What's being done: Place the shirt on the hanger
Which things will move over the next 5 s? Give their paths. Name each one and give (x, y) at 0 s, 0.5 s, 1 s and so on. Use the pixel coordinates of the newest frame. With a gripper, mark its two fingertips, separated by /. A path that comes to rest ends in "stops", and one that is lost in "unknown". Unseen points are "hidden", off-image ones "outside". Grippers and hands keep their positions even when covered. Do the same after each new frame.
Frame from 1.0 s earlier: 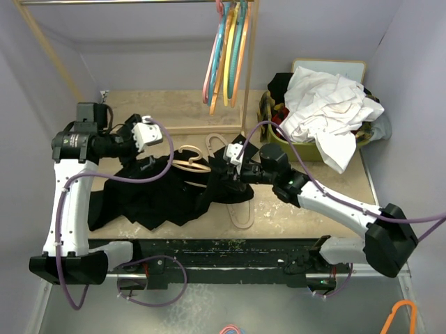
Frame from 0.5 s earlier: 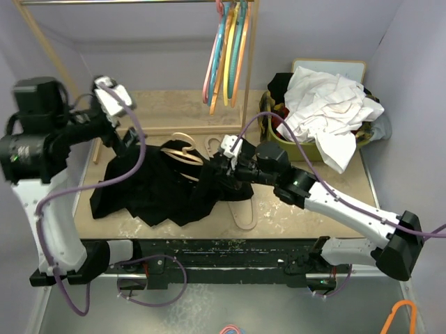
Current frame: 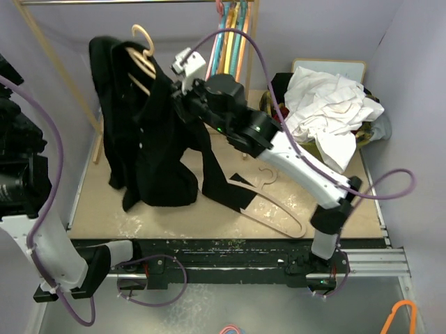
black shirt: (155, 131) (169, 108) (176, 104) (185, 102) (189, 100) (190, 101) (189, 100) (187, 100) (191, 103) (194, 108) (200, 108)
tan wooden hanger: (141, 68) (180, 34) (187, 30) (193, 25) (196, 21) (194, 21) (191, 20) (188, 22) (196, 26) (199, 30) (203, 33)
pink plastic hanger: (212, 54) (219, 53) (224, 52) (227, 50) (228, 49) (228, 48) (229, 46) (227, 45) (232, 47) (229, 50) (234, 51)
blue plastic hanger: (217, 54) (226, 53) (232, 52) (235, 50) (236, 49) (236, 48) (237, 46) (236, 45) (240, 47) (236, 51) (241, 50)
orange plastic hanger: (222, 59) (231, 57) (238, 56) (242, 54) (242, 52) (243, 52) (245, 50) (244, 49) (248, 52) (245, 55) (249, 55)
yellow plastic hanger: (229, 54) (236, 54) (245, 53) (249, 51) (249, 50) (250, 50) (252, 48) (251, 47) (255, 49) stops
teal plastic hanger: (236, 50) (242, 50) (251, 49) (254, 48) (255, 47) (255, 47) (257, 46) stops
light orange plastic hanger: (241, 55) (248, 54) (256, 54) (260, 53) (260, 52) (260, 51) (263, 50) stops
robot's left gripper: outside outside outside outside outside outside/(26, 69) outside/(36, 71) (18, 82)/(63, 78) (37, 82)/(80, 83) (95, 91)/(128, 95) (168, 79)/(193, 87)
robot's right gripper: (170, 96)/(172, 94) (190, 66)/(193, 65) (197, 63)/(200, 62) (201, 55)/(204, 54) (206, 48)/(209, 48) (201, 51)/(204, 50) (202, 49)/(204, 48) (198, 54)/(200, 53) (205, 57)/(209, 56) (186, 63)/(198, 59) (214, 75)/(232, 64)

